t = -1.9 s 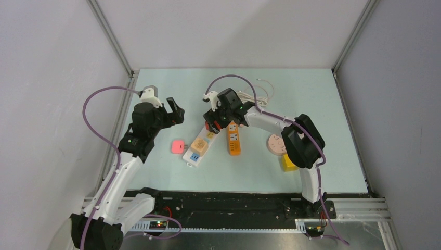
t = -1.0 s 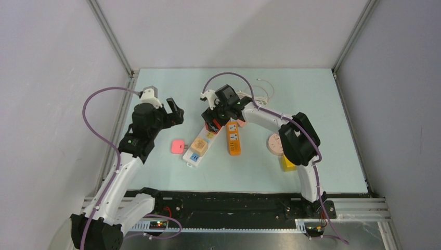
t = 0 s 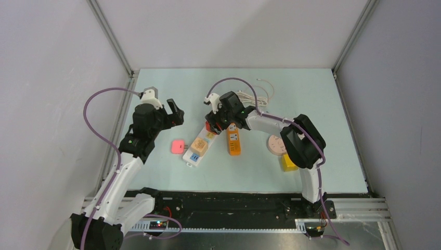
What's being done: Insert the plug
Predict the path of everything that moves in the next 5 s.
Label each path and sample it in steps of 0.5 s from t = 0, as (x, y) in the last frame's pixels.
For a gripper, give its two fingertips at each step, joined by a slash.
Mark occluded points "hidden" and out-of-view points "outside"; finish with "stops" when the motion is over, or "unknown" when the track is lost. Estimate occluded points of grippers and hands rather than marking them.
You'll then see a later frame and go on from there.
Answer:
flat pink plug: (178, 146) (178, 146) (178, 146) (178, 146) (178, 146) (178, 147) (178, 147) (178, 147) (178, 147) (177, 143) (177, 135)
robot's left gripper: (163, 116)/(182, 112) (163, 116)/(182, 112) (163, 116)/(182, 112) (164, 116)/(182, 111) (169, 136)/(186, 128) (169, 148)/(186, 141) (169, 149)/(185, 141) (169, 150)/(185, 143) (169, 148)/(184, 142) (172, 146)/(183, 143) (170, 133)/(182, 129)
robot's right gripper: (211, 130)/(219, 122) (212, 131)/(219, 123) (211, 131)/(219, 122) (212, 123)/(226, 113) (232, 113)/(250, 109) (238, 120)/(256, 119) (244, 125)/(261, 126) (244, 125)/(261, 126) (243, 125)/(260, 126) (243, 125)/(260, 126) (236, 120)/(253, 120)

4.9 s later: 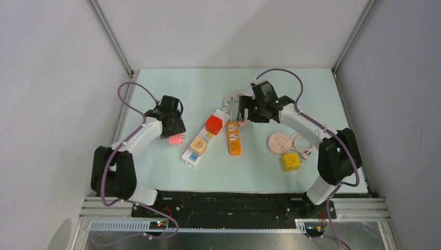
flat pink plug: (176, 137) (185, 109) (198, 99) (200, 99) (200, 97) (202, 90) (204, 82) (207, 74) (206, 76) (204, 88) (207, 104)
robot's left gripper: (170, 136)/(182, 132) (180, 106)/(191, 100) (195, 97)/(204, 90) (197, 97)/(206, 89) (194, 97)/(208, 86) (187, 78)/(200, 71) (200, 72)/(205, 67) (206, 72)/(208, 68) (206, 73)/(207, 72) (201, 83)/(202, 82) (209, 103)/(211, 103)
robot's right gripper: (237, 120)/(254, 121) (215, 116)/(228, 113) (199, 104)/(210, 101) (199, 98)/(206, 98) (201, 98)/(202, 98) (208, 82)/(208, 83) (210, 71)/(209, 73) (207, 74)/(207, 75) (207, 76)/(207, 79) (225, 72)/(225, 76) (239, 84)/(243, 87)

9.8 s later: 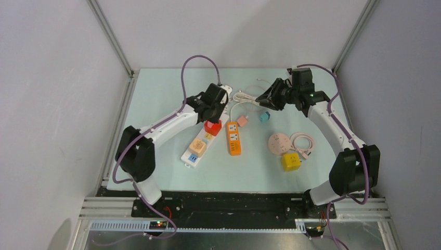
red cube adapter: (213, 127) (213, 127) (213, 127) (213, 127) (213, 127) (213, 127) (213, 127) (208, 123) (198, 115) (187, 108) (187, 108)
white power strip: (205, 140) (205, 140) (205, 140) (205, 140) (205, 140) (205, 140) (205, 140) (201, 137) (192, 130) (185, 123) (185, 123)
beige cube adapter: (198, 147) (198, 147) (198, 147) (198, 147) (198, 147) (198, 147) hidden hidden hidden (183, 130) (183, 130)
flat pink plug: (212, 122) (212, 122) (213, 122) hidden (212, 120) (212, 120) (212, 119) (207, 115) (196, 107) (186, 100) (186, 100)
robot's left gripper: (214, 118)/(216, 119) (215, 118)/(217, 119) (215, 118)/(217, 119) (215, 118)/(218, 119) (207, 110)/(225, 117) (190, 133)/(209, 141) (189, 146)/(204, 150) (191, 146)/(204, 149) (181, 138)/(194, 137) (172, 136)/(191, 134) (170, 127)/(190, 124)
robot's right gripper: (257, 100)/(260, 103) (256, 101)/(260, 104) (256, 102)/(259, 106) (256, 102)/(259, 106) (254, 103)/(258, 106) (252, 103)/(255, 107) (250, 105)/(254, 108) (251, 105)/(255, 109) (253, 105)/(256, 108) (259, 108)/(266, 114) (277, 129)/(292, 139)

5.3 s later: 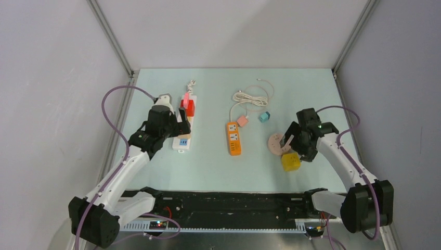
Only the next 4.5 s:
yellow cube adapter: (291, 162) (291, 162) (291, 163) (287, 166) (280, 164) (266, 144) (242, 109) (233, 95) (232, 91) (229, 95)
robot's left gripper: (170, 127)/(189, 124) (178, 124)/(197, 123) (181, 124)/(199, 124) (181, 124)/(200, 124) (182, 124)/(201, 124) (194, 120)/(212, 125) (212, 99)/(225, 111) (221, 85)/(233, 98) (224, 87)/(232, 101) (228, 94)/(232, 105)
robot's right gripper: (283, 146)/(300, 158) (283, 153)/(302, 162) (281, 150)/(301, 157) (272, 158)/(292, 160) (275, 163)/(290, 166) (267, 142)/(277, 147) (246, 100)/(249, 107) (237, 86)/(235, 98) (237, 82)/(234, 95) (234, 85)/(231, 98)

